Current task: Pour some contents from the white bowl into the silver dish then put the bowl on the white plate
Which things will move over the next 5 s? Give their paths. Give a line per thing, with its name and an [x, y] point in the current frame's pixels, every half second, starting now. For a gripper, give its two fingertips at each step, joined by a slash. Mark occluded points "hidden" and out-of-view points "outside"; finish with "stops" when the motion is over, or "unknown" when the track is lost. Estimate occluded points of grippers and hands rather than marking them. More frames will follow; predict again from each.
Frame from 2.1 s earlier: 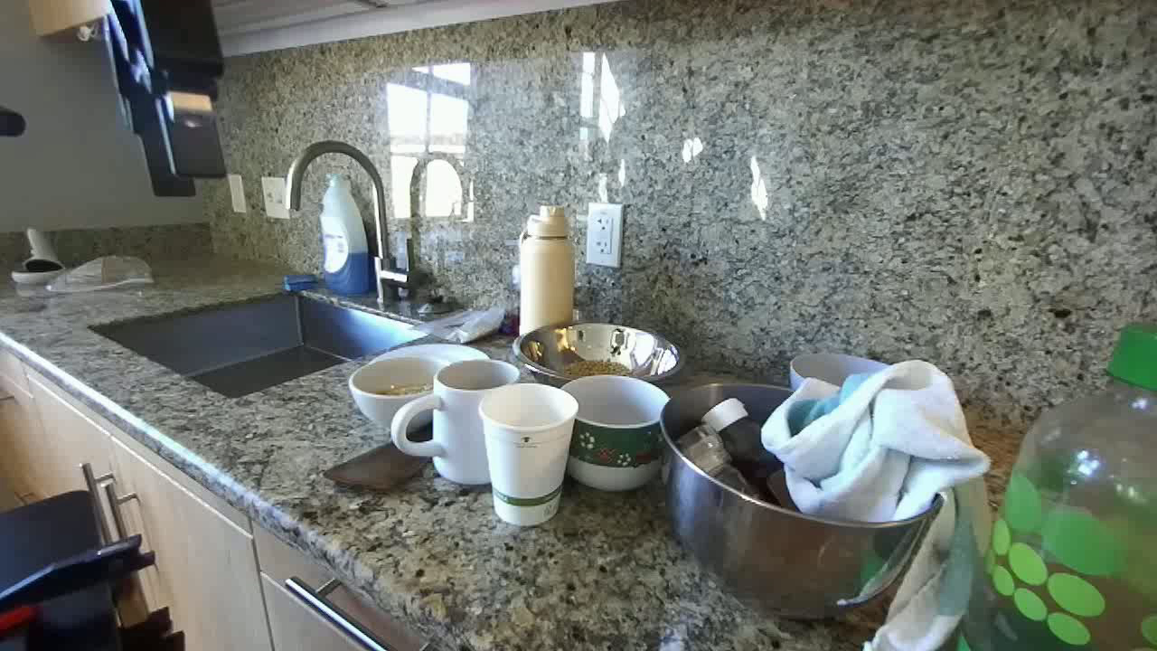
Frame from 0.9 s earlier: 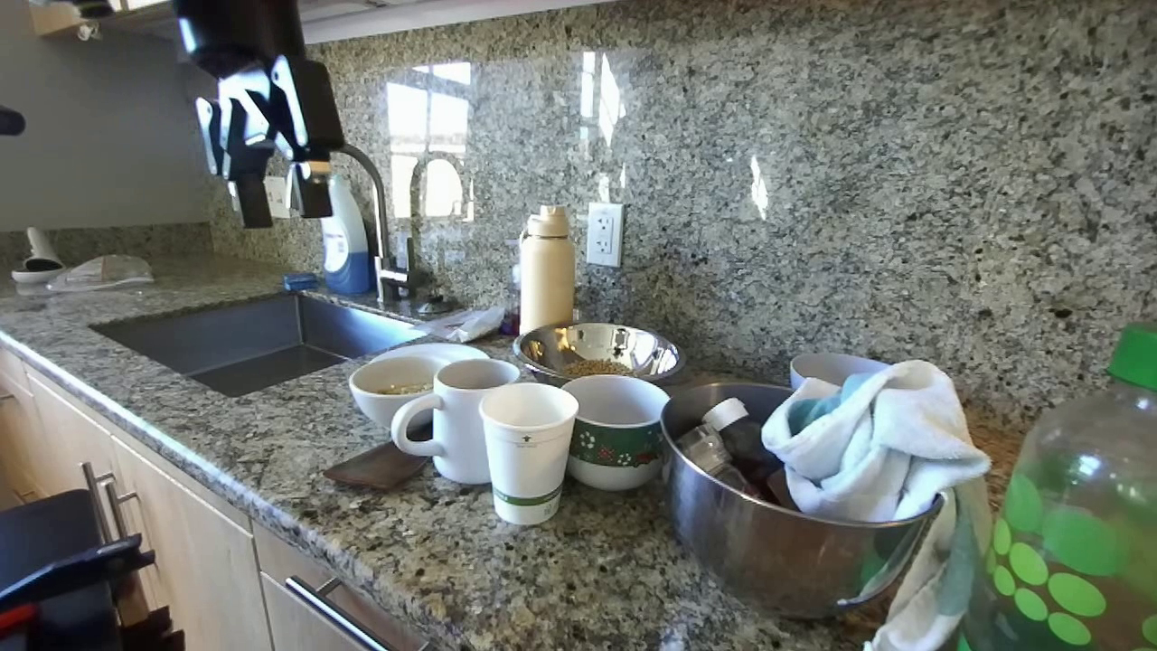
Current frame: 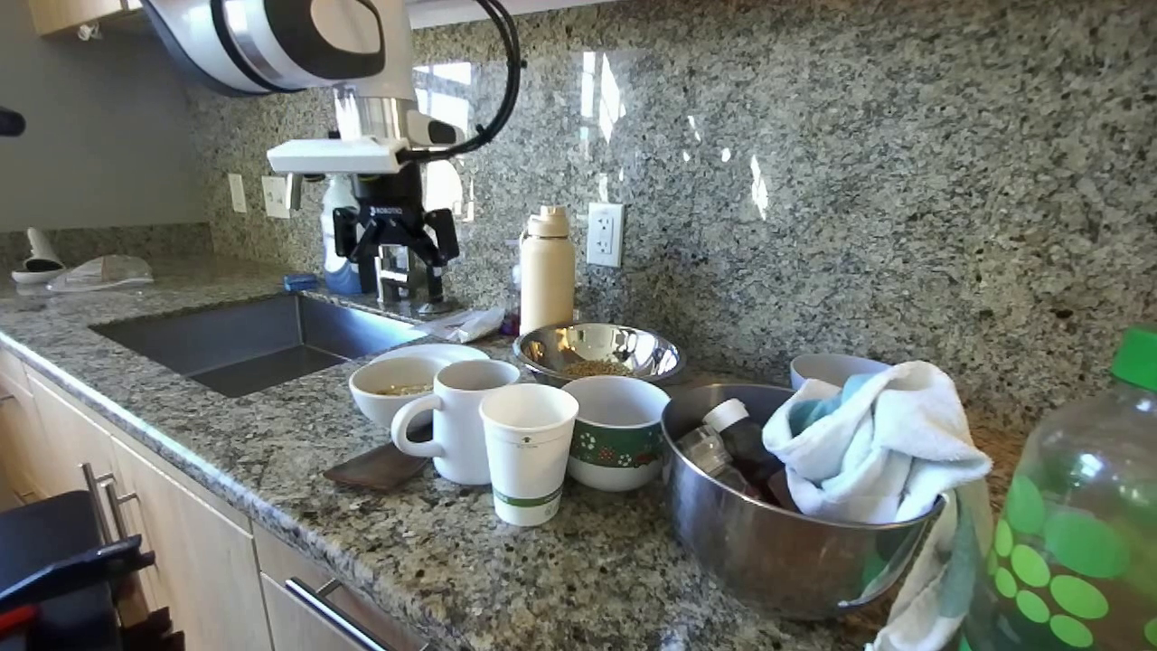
white bowl: [405, 394] [405, 394] [405, 394] [405, 394] [403, 392] [402, 390] [412, 382] [440, 370] [474, 337] [511, 293] [547, 250]
gripper: [434, 294]/[373, 291] [432, 331]/[372, 322] [410, 361]/[350, 348] [404, 375]/[344, 361] [398, 381]/[338, 366] [379, 387]/[352, 381] [378, 375]/[369, 373] [407, 360]/[400, 358] [431, 330]/[425, 329] [457, 276]/[451, 276] [509, 237]/[504, 236]

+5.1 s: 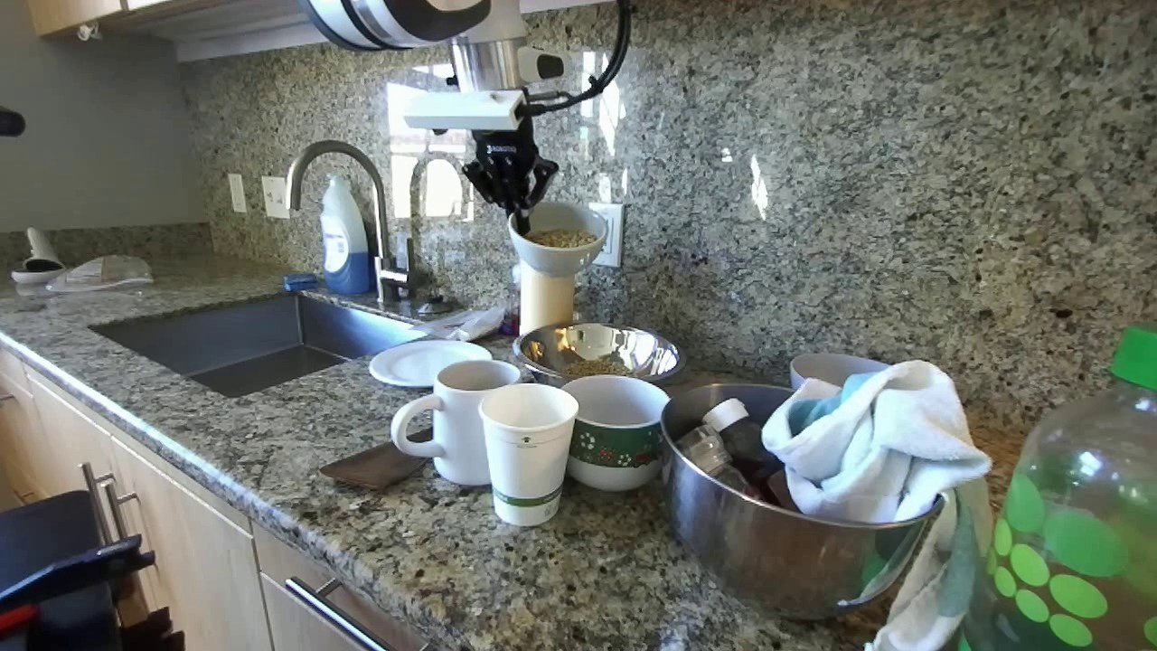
white bowl: [557, 239] [566, 247] [546, 265] [532, 270] [535, 274] [536, 270] [539, 263] [548, 261] [557, 259] stops
gripper: [526, 232]/[520, 231] [535, 238]/[529, 238] [515, 258]/[509, 257] [504, 256]/[500, 253] [506, 257]/[502, 254] [516, 255]/[512, 251] [507, 230]/[503, 226] [515, 223]/[511, 219] [534, 231]/[530, 227] stops

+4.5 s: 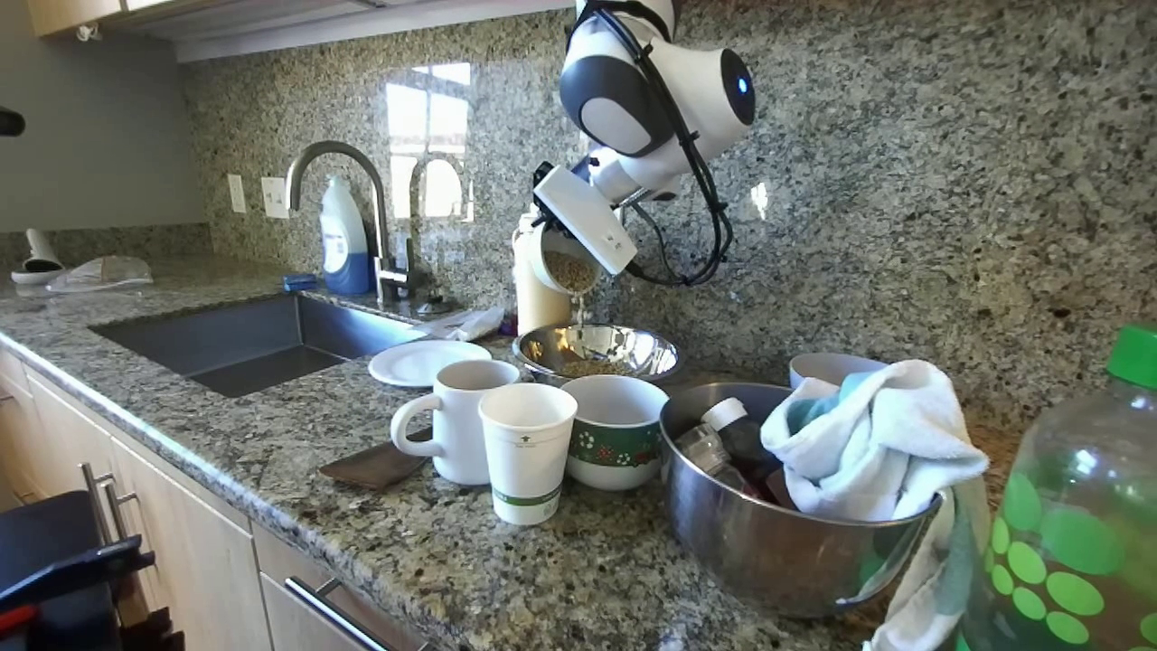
white bowl: [562, 255] [562, 255] [560, 259] [560, 270] [552, 281] [555, 290] [531, 298] [507, 306] [485, 319] [463, 333] [441, 347]
gripper: [543, 231]/[538, 227] [541, 231]/[537, 227] [540, 235]/[535, 231] [533, 249]/[529, 245] [519, 265]/[513, 262] [524, 282]/[518, 281] [489, 293]/[483, 293] [473, 293]/[467, 293] [439, 325]/[433, 325] [416, 345]/[410, 345] [407, 343]/[401, 343]

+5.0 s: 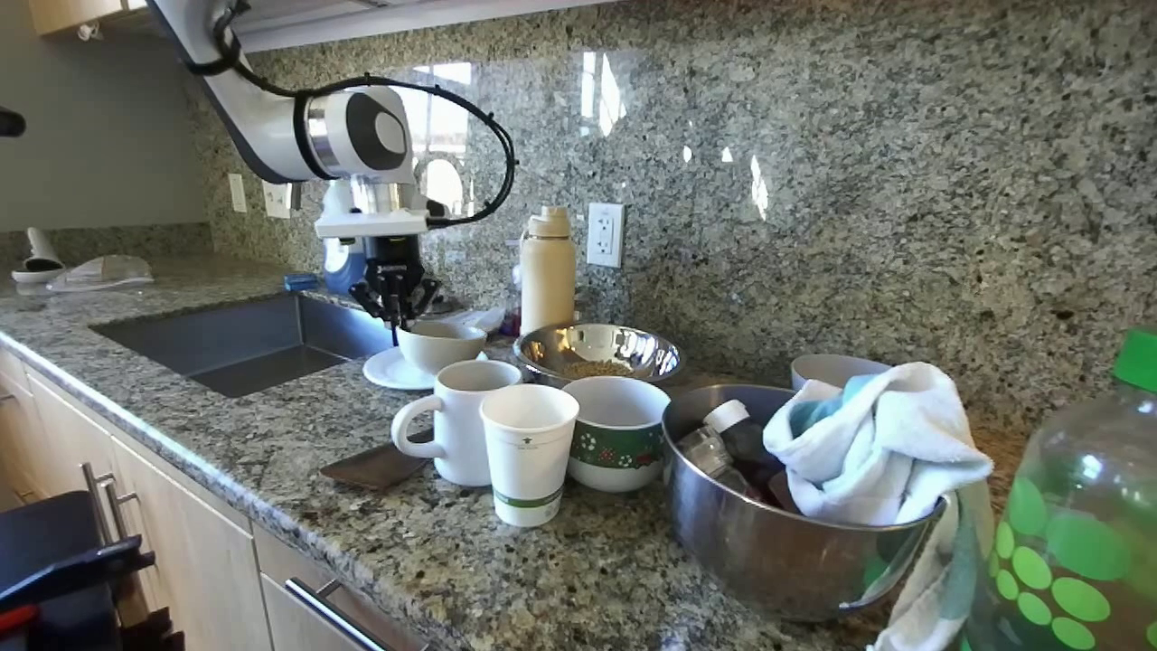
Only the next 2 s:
gripper: [407, 343]/[401, 343] [389, 337]/[383, 338] [395, 335]/[372, 339] [416, 323]/[362, 332] [425, 298]/[365, 299]

